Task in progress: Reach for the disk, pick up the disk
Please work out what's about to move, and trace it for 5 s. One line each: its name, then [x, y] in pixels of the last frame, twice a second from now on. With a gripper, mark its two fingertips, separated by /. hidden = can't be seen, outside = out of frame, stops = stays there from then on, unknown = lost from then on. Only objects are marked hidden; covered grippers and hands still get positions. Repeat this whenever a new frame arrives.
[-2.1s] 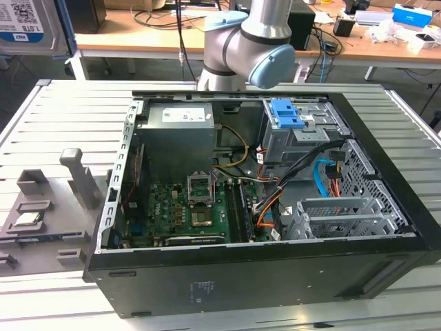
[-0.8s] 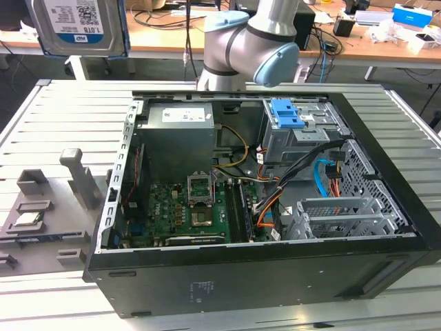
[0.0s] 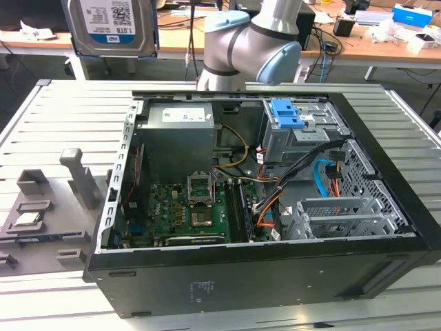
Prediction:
hard disk in blue caddy: [109, 5] [132, 5] [151, 7] [166, 11] [175, 17] [183, 22] [190, 26] [198, 30] [205, 34] [211, 37] [215, 39]
black two-finger gripper: outside outside outside outside outside outside outside [177, 4]/[178, 0] [185, 9]/[185, 2] [191, 13]/[191, 4] [195, 17]/[195, 8]

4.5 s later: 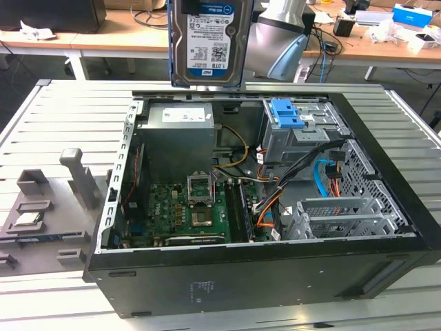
hard disk in blue caddy: [211, 37] [215, 39] [220, 41] [226, 44] [228, 44] [229, 45] [232, 49] [245, 50] [255, 53] [259, 57] [261, 62]
black two-finger gripper: [191, 13]/[191, 4] [195, 17]/[195, 8] [200, 21]/[200, 12] [206, 26]/[206, 16] [209, 28]/[209, 19] [211, 30]/[211, 21] [213, 35]/[212, 25] [227, 36]/[226, 26] [238, 39]/[236, 29] [242, 45]/[241, 34] [245, 50]/[243, 39]

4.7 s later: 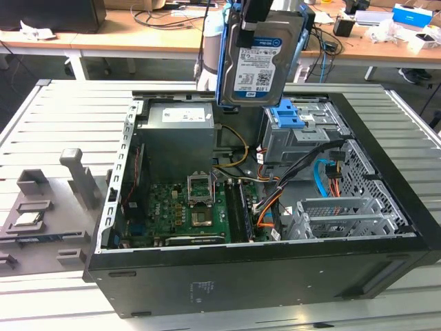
hard disk in blue caddy: [260, 59] [262, 63] [263, 68] [264, 72] [266, 76] [267, 79] [267, 81] [268, 84] [269, 87] [270, 91] [271, 95]
black two-finger gripper: [244, 47]/[243, 36] [245, 51]/[244, 40] [247, 56]/[245, 45] [248, 61]/[246, 49] [249, 65]/[248, 54] [250, 69]/[248, 57] [251, 72]/[249, 60] [251, 75]/[249, 62] [252, 78]/[250, 66] [253, 82]/[251, 70] [254, 86]/[252, 73]

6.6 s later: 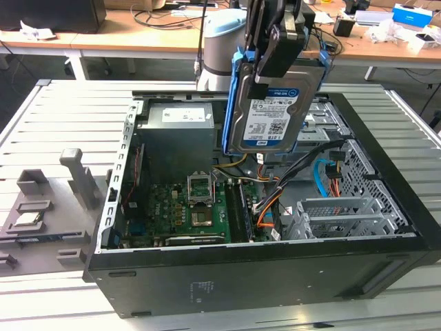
hard disk in blue caddy: [275, 106] [276, 110] [278, 115] [279, 119] [280, 123] [281, 127] [283, 132] [284, 137] [286, 141] [288, 146] [289, 151]
black two-finger gripper: [256, 99]/[254, 85] [258, 104]/[256, 90] [259, 109]/[257, 95] [260, 114]/[258, 100] [261, 118]/[259, 104] [263, 122]/[260, 108] [264, 128]/[261, 113] [265, 133]/[262, 118] [266, 138]/[264, 123] [268, 144]/[265, 129] [269, 149]/[266, 134]

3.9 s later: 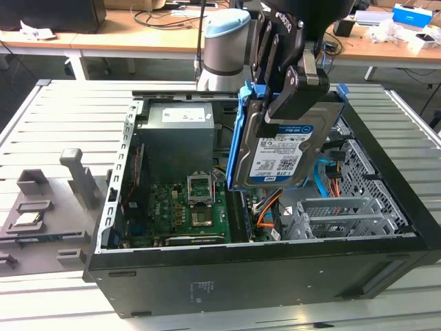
hard disk in blue caddy: [285, 140] [287, 145] [289, 150] [291, 156] [293, 162] [302, 162] [313, 162] [322, 162] [332, 162] [341, 162] [350, 161]
black two-finger gripper: [266, 137]/[263, 122] [267, 143]/[265, 127] [269, 148]/[266, 133] [271, 154]/[268, 139] [273, 161]/[270, 145] [282, 162]/[279, 146] [293, 162]/[289, 146] [303, 162]/[298, 146] [313, 162]/[308, 146] [322, 162]/[316, 145] [331, 161]/[324, 145]

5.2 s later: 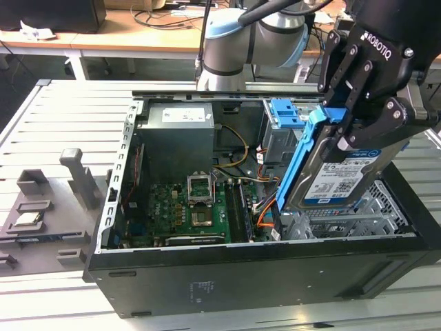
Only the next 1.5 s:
hard disk in blue caddy: [351, 161] [361, 161] [369, 161] [376, 161]
black two-finger gripper: [333, 161]/[327, 145] [343, 161]/[336, 145] [351, 161]/[344, 145] [358, 161]/[350, 145]

